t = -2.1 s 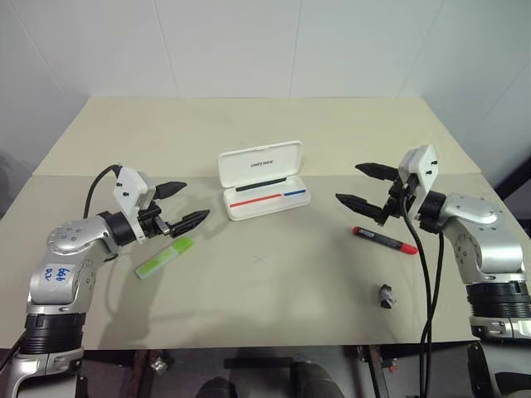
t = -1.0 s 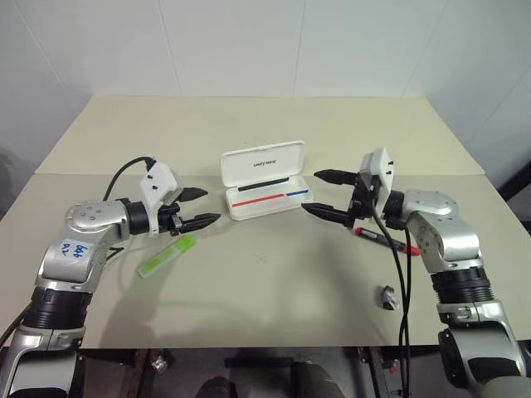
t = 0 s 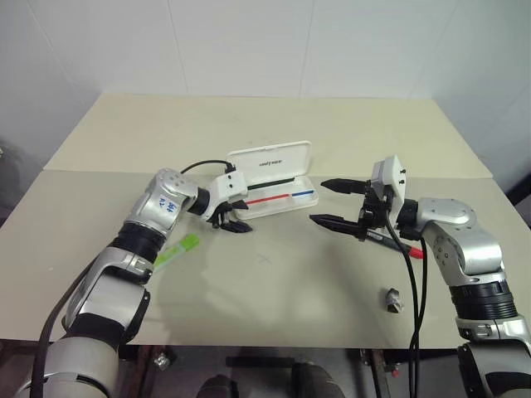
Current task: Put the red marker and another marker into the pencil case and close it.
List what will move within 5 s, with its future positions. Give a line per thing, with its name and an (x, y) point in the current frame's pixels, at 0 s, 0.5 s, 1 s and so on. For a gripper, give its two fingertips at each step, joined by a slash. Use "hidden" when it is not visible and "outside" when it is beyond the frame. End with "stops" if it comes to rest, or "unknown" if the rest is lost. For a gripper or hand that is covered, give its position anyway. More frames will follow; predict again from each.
white pencil case: (272, 181) (271, 180) (272, 183) (276, 193) (283, 211) (290, 228) (291, 231) (289, 231) (287, 231) (282, 231) (279, 231)
red and black marker: (392, 243) (392, 243) (393, 243) (392, 243) (392, 243) (392, 243) (391, 243) (390, 242) (388, 241) (382, 239) (379, 238)
green highlighter: (171, 254) (171, 253) (172, 253) (170, 254) hidden hidden hidden hidden (168, 255) (162, 258) (160, 259)
small black and grey eraser: (393, 300) (393, 300) (393, 300) (392, 299) (392, 299) (392, 299) (392, 299) (391, 298) (389, 297) (384, 294) (381, 292)
left gripper: (249, 208)/(253, 230) (253, 210)/(256, 226) (253, 214)/(255, 221) (252, 225)/(255, 232) (255, 244)/(257, 250) (257, 262)/(259, 268) (253, 249)/(251, 271) (229, 228)/(228, 262) (212, 214)/(212, 256) (204, 213)/(206, 256) (205, 212)/(207, 255)
right gripper: (320, 184)/(309, 216) (322, 179)/(310, 213) (326, 177)/(313, 211) (334, 181)/(322, 215) (346, 194)/(335, 228) (359, 206)/(348, 240) (368, 209)/(357, 242) (381, 210)/(371, 241) (391, 212)/(384, 242) (385, 230)/(380, 253) (377, 233)/(374, 242)

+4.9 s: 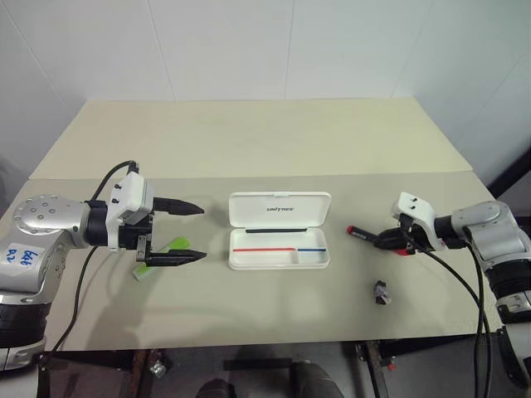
red and black marker: (378, 240) (379, 226) (319, 234) (284, 236) (268, 238) (274, 238) stops
left gripper: (205, 211)/(207, 255) (206, 214)/(207, 256) (194, 223)/(197, 264) (191, 229)/(194, 269) (195, 230)/(198, 270) (197, 225)/(201, 266) (190, 225)/(197, 264) (150, 239)/(175, 265) (155, 244)/(180, 266) (162, 247)/(181, 262) (171, 246)/(182, 257)
right gripper: (377, 235)/(373, 245) (377, 221)/(374, 231) (319, 229)/(317, 240) (283, 228)/(282, 243) (265, 223)/(268, 250) (296, 225)/(298, 265) (339, 206)/(339, 247) (368, 183)/(361, 220) (352, 187)/(345, 224) (343, 194)/(339, 232) (338, 202)/(337, 243)

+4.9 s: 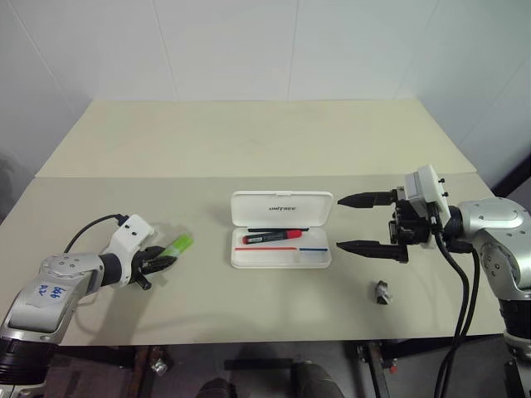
green highlighter: (165, 255) (188, 247) (210, 239) (241, 237) (269, 246) (275, 254) (275, 257) stops
left gripper: (166, 248)/(178, 258) (190, 239)/(198, 252) (214, 231)/(218, 247) (246, 228)/(248, 245) (273, 237)/(275, 255) (278, 245)/(279, 262) (270, 244)/(269, 264) (252, 235)/(249, 267) (235, 227)/(228, 270) (241, 234)/(236, 276) (242, 235)/(237, 276)
right gripper: (337, 202)/(336, 244) (341, 201)/(339, 242) (345, 200)/(342, 239) (350, 204)/(346, 242) (355, 213)/(350, 252) (356, 216)/(350, 255) (362, 221)/(355, 259) (381, 236)/(373, 273) (399, 250)/(391, 287) (424, 258)/(395, 277) (414, 276)/(378, 284)

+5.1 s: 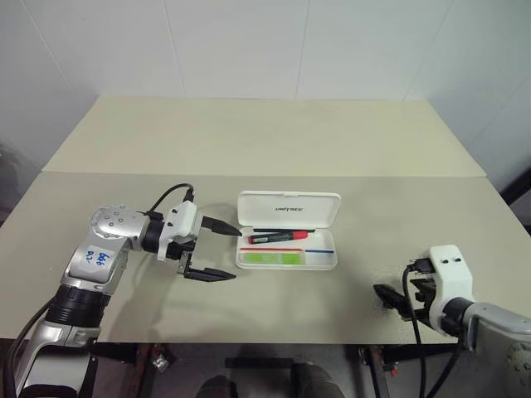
small black and grey eraser: (389, 297) (389, 297) (387, 296) (387, 252) (343, 226) (315, 244) (316, 251) (317, 255) (318, 260) stops
left gripper: (242, 235)/(236, 276) (241, 237)/(235, 279) (239, 237)/(232, 279) (231, 232)/(226, 274) (214, 224)/(213, 265) (207, 223)/(210, 265) (207, 220)/(211, 262) (210, 219)/(214, 262) (211, 216)/(215, 258) (202, 212)/(206, 234) (209, 201)/(209, 204)
right gripper: (410, 280)/(373, 286) (403, 294)/(367, 297) (392, 290)/(378, 292) (387, 246)/(378, 252) (339, 220)/(335, 231) (311, 238)/(309, 250) (311, 243)/(311, 257) (310, 246)/(312, 263) (311, 224)/(315, 261) (359, 200)/(353, 236) (358, 197)/(350, 232)

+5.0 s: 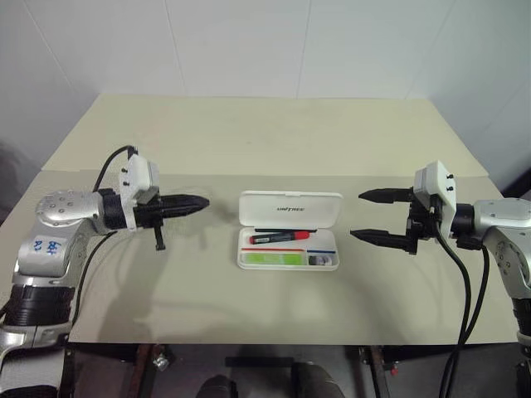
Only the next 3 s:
white pencil case: (290, 231) (289, 231) (289, 245) stops
left gripper: (209, 201)/(209, 204) (244, 185)/(245, 189) (255, 211)/(255, 215) (266, 249)/(266, 252) (268, 245)/(267, 248) (236, 226)/(239, 245) (203, 207)/(211, 241)
right gripper: (358, 197)/(350, 232) (351, 194)/(341, 229) (347, 197)/(337, 231) (345, 200)/(334, 235) (344, 205)/(332, 240) (355, 208)/(345, 243) (367, 211)/(359, 246)

